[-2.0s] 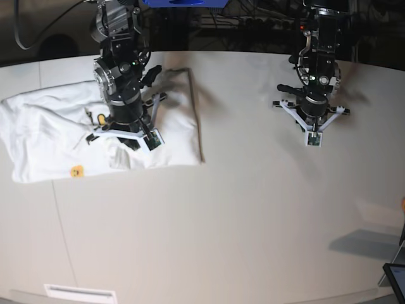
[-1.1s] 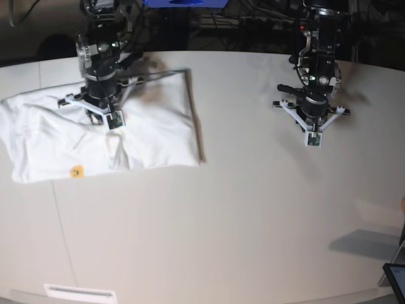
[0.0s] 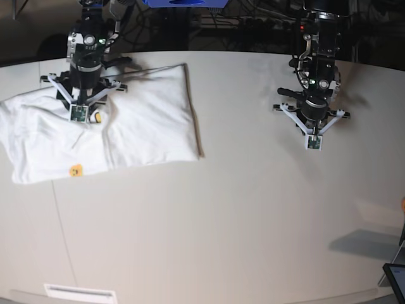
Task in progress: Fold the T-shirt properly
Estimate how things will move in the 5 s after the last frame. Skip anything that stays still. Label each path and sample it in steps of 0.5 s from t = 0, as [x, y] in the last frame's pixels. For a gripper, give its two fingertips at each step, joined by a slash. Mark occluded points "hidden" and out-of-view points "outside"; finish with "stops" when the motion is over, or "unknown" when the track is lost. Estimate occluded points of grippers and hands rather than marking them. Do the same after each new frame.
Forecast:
white T-shirt: [101, 124] [101, 124] [101, 124] [101, 124] [106, 125] [134, 134] stops
robot's left gripper: [301, 127]/[301, 127] [265, 150]/[265, 150] [176, 128]/[176, 128] [155, 111]/[155, 110] [171, 97]/[170, 97] [205, 120]/[205, 120] [221, 117]/[221, 117] [244, 129]/[244, 129] [270, 134]/[270, 134] stops
robot's right gripper: [86, 114]/[72, 112] [121, 111]/[120, 111] [115, 107]/[114, 107] [102, 98]/[102, 98] [101, 99]/[100, 99] [95, 110]/[94, 110] [45, 120]/[27, 118] [22, 111]/outside [25, 121]/[9, 113] [32, 137]/[21, 126] [41, 138]/[29, 128]

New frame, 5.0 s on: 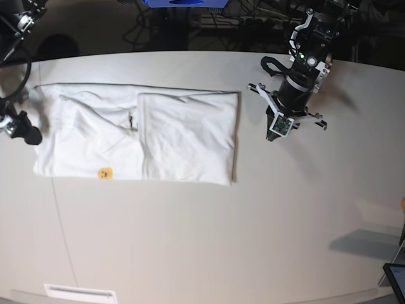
white T-shirt: [134, 134] [134, 134] [135, 134] [136, 134] [138, 134] [141, 134] [132, 133] [123, 133] [113, 136] [110, 138] [124, 139]
robot's left gripper: [270, 134]/[270, 134] [280, 136]/[280, 136] [269, 131]/[268, 131] [269, 131]/[268, 131] [268, 130]/[268, 130] [257, 130]/[257, 130] [228, 127]/[228, 127] [209, 124]/[208, 124] [190, 125]/[190, 125] [181, 128]/[180, 128] [179, 129]/[179, 129]
robot's right gripper: [41, 138]/[29, 128] [53, 139]/[41, 131] [54, 140]/[43, 131] [60, 136]/[46, 129] [67, 133]/[57, 129] [65, 127]/[64, 127] [56, 130]/[54, 129] [47, 145]/[45, 144] [45, 147]/[43, 147] [45, 154]/[43, 153] [91, 155]/[88, 154]

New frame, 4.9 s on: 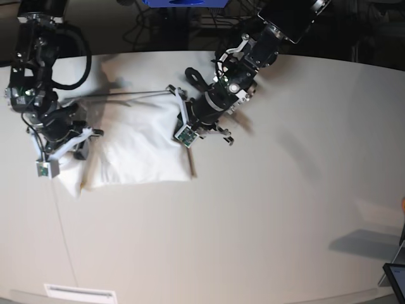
white T-shirt: [123, 139] [129, 139] [132, 140] [135, 140] [137, 138] [139, 138] [140, 137] stops
robot's left gripper: [179, 129]/[179, 129] [179, 129]/[179, 129] [179, 131]/[179, 131] [179, 130]/[179, 130] [181, 128]/[181, 128] [204, 136]/[204, 136] [253, 127]/[252, 127] [249, 119]/[249, 119] [251, 119]/[250, 119] [251, 119]/[251, 119] [247, 120]/[247, 120]
robot's right gripper: [82, 156]/[80, 156] [105, 150]/[102, 150] [131, 153]/[128, 154] [143, 147]/[140, 148] [164, 145]/[155, 149] [190, 127]/[160, 141] [133, 169]/[130, 170] [127, 129]/[126, 129] [165, 108]/[165, 108] [177, 97]/[177, 97] [154, 116]/[154, 116]

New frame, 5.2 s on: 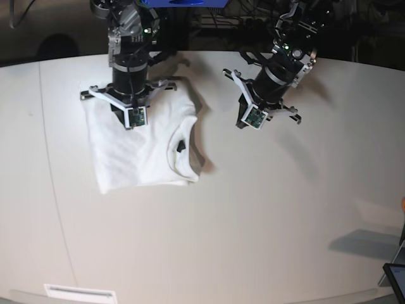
white T-shirt: [142, 136] [142, 136] [142, 136] [142, 136] [142, 136] [143, 136] [149, 141] [155, 150] [148, 151] [144, 151] [144, 151]
robot's left gripper: [240, 120]/[240, 120] [228, 121]/[228, 120] [230, 121]/[230, 120] [218, 126]/[218, 126] [223, 141]/[223, 141] [222, 161]/[221, 161] [198, 172]/[198, 172] [169, 197]/[168, 197] [149, 226]/[149, 226] [169, 238]/[168, 238] [207, 164]/[206, 164]
robot's right gripper: [130, 126]/[130, 126] [87, 138]/[87, 138] [104, 118]/[103, 118] [66, 132]/[65, 132] [63, 120]/[62, 120] [83, 107]/[82, 107] [97, 97]/[97, 97] [137, 88]/[136, 88] [157, 89]/[157, 89] [106, 87]/[105, 87] [77, 131]/[77, 131]

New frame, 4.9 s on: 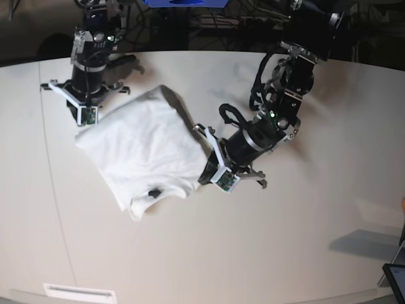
white T-shirt: [144, 151] [144, 151] [143, 150] [138, 149] [134, 148] stops
robot's left gripper: [201, 178]/[201, 178] [228, 136]/[227, 136] [216, 151]/[216, 151] [193, 177]/[193, 177] [181, 193]/[181, 193] [221, 189]/[220, 189] [235, 149]/[235, 149] [202, 171]/[202, 170] [173, 190]/[173, 190] [234, 162]/[233, 162] [218, 150]/[218, 150]
robot's right gripper: [77, 121]/[77, 121] [74, 155]/[74, 155] [66, 153]/[66, 154] [77, 131]/[77, 131] [96, 100]/[95, 101] [107, 98]/[107, 98] [108, 103]/[107, 103] [94, 99]/[93, 99] [92, 95]/[92, 95] [92, 100]/[92, 100] [93, 99]/[92, 99]

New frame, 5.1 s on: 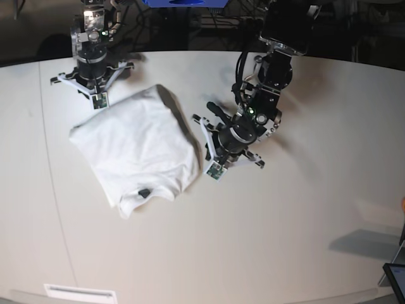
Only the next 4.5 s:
white T-shirt: [135, 149] [133, 149] [121, 158] stops
robot's left gripper: [211, 153]/[211, 153] [195, 158]/[195, 158] [168, 181]/[168, 181] [165, 188]/[165, 188] [194, 170]/[194, 170] [146, 157]/[146, 157] [148, 140]/[148, 140] [160, 124]/[160, 124] [159, 126]/[159, 126] [154, 140]/[154, 140]
robot's right gripper: [93, 99]/[93, 99] [93, 98]/[93, 98] [93, 98]/[93, 98] [92, 97]/[92, 97] [40, 109]/[40, 109] [61, 125]/[61, 125] [81, 127]/[81, 127] [94, 109]/[93, 109] [84, 120]/[83, 120] [91, 117]/[91, 117]

